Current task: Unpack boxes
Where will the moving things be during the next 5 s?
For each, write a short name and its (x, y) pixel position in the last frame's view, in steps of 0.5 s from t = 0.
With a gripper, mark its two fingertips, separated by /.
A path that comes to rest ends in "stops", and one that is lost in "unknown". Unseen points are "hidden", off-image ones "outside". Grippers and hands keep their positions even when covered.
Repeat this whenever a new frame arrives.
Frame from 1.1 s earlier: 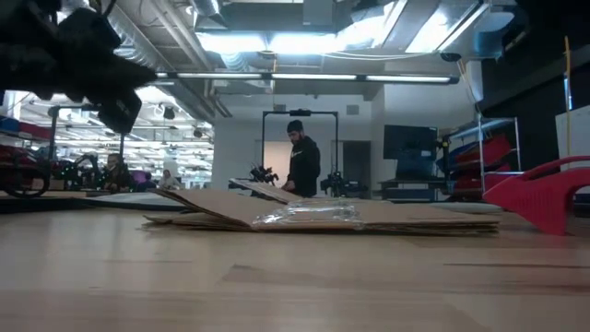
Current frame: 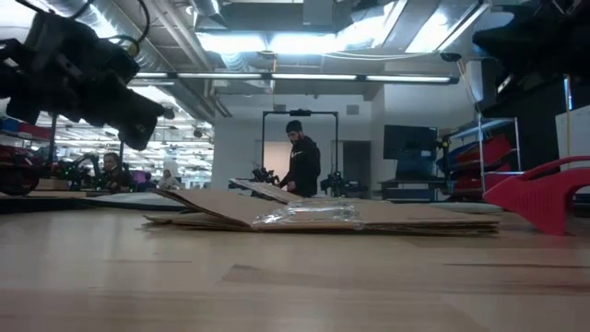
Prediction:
left gripper: (164, 111)/(140, 149) (169, 126)/(136, 157) (175, 140)/(127, 163) (167, 157)/(100, 188) (160, 169)/(91, 195) stops
right gripper: (473, 38)/(495, 100) (468, 69)/(482, 113) stops

